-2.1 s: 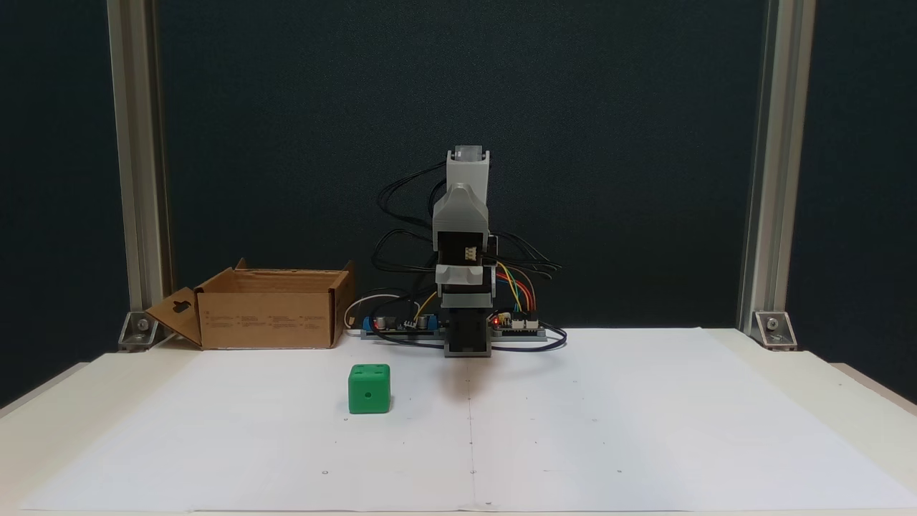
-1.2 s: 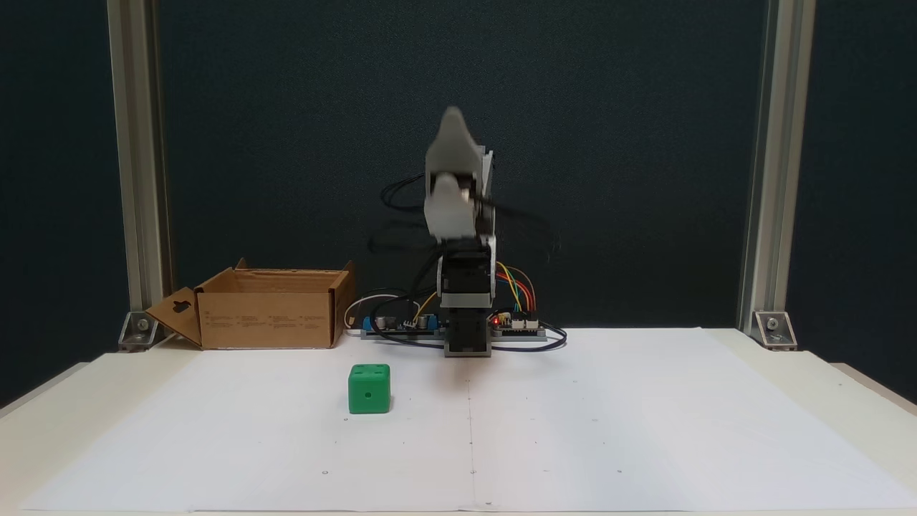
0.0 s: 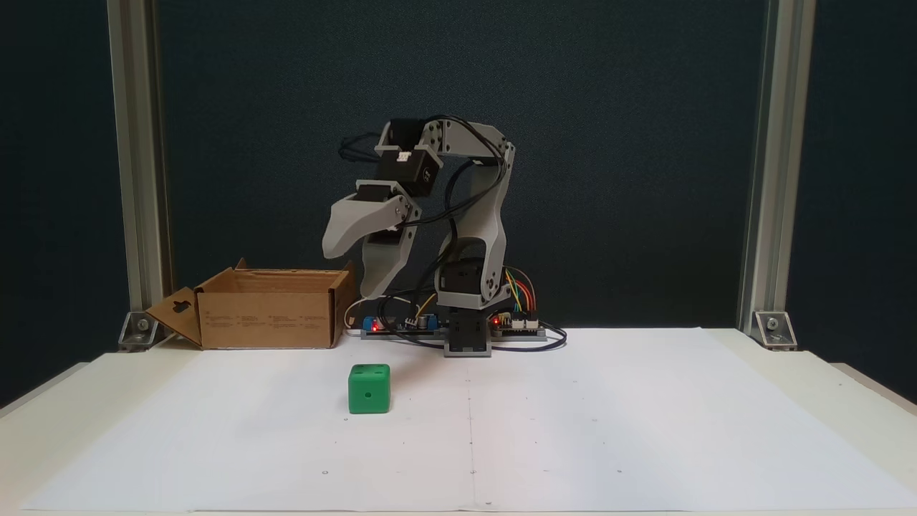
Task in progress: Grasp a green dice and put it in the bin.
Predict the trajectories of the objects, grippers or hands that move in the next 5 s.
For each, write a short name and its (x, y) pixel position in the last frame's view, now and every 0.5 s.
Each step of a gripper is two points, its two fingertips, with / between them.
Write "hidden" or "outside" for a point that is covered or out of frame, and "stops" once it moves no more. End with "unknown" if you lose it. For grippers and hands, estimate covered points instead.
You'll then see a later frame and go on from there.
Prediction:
gripper: (312, 228)/(350, 270) (304, 210)/(349, 239) (337, 234)/(380, 251) (326, 238)/(378, 254) (314, 276)/(372, 281) (330, 326)/(385, 319) (328, 333)/(384, 330) (361, 339)/(410, 333) (354, 332)/(405, 327) (346, 371)/(398, 358) (326, 372)/(382, 363)

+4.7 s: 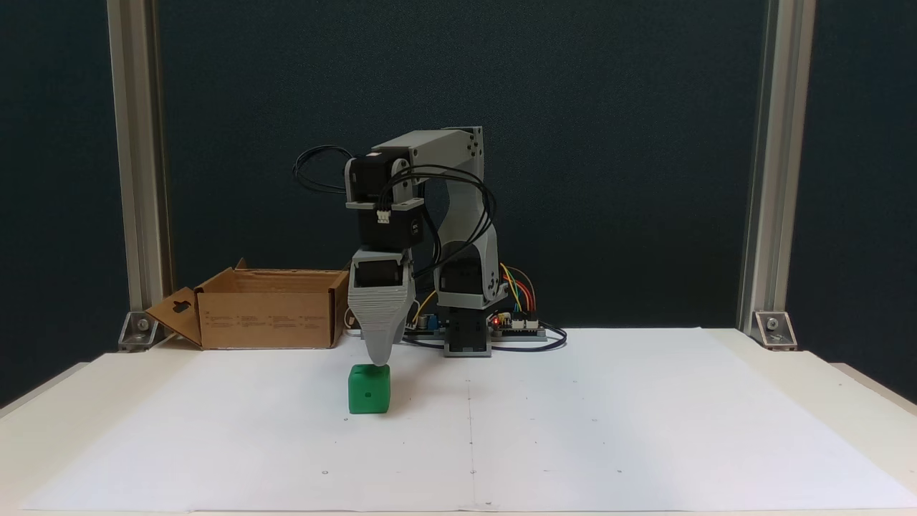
green dice: (370, 388) (370, 388) (370, 388) (370, 388) (370, 388) (370, 388) (371, 386) (342, 329) (276, 247) (250, 212) (255, 249)
gripper: (339, 372)/(392, 360) (332, 383)/(387, 372) (324, 386)/(382, 375) (309, 395)/(370, 387) (313, 404)/(372, 395) (318, 413)/(375, 403) (345, 419)/(378, 412) (300, 378)/(330, 379) (216, 238)/(247, 251) (193, 201)/(212, 215) (214, 257)/(228, 266)

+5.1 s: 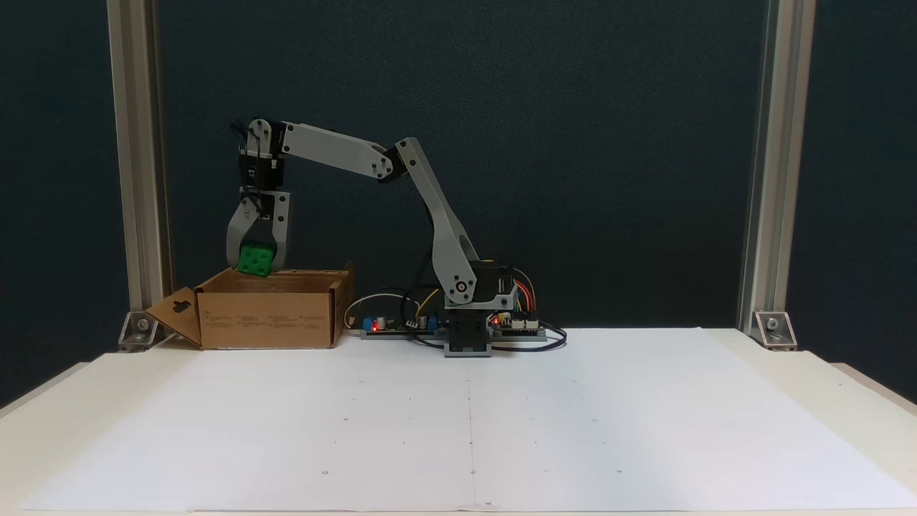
gripper: (216, 264)/(230, 272) (226, 294)/(240, 302) (181, 209)/(204, 235) (151, 49)/(180, 105) outside/(369, 45) outside/(385, 16) (481, 52)/(485, 132) (464, 172)/(470, 241) (456, 205)/(462, 272) (468, 212)/(473, 277) (473, 168)/(479, 230)

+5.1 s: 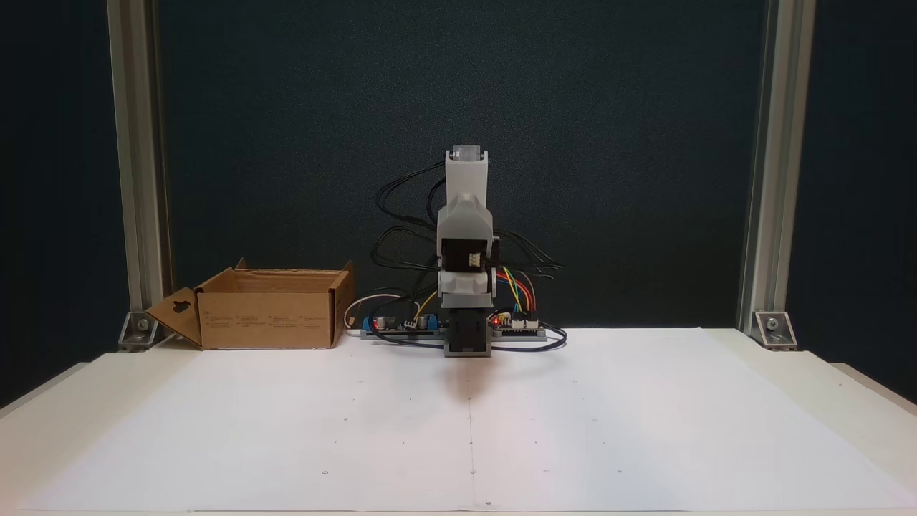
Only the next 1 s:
gripper: (472, 157)/(478, 217) (461, 123)/(465, 173) (460, 125)/(464, 175)

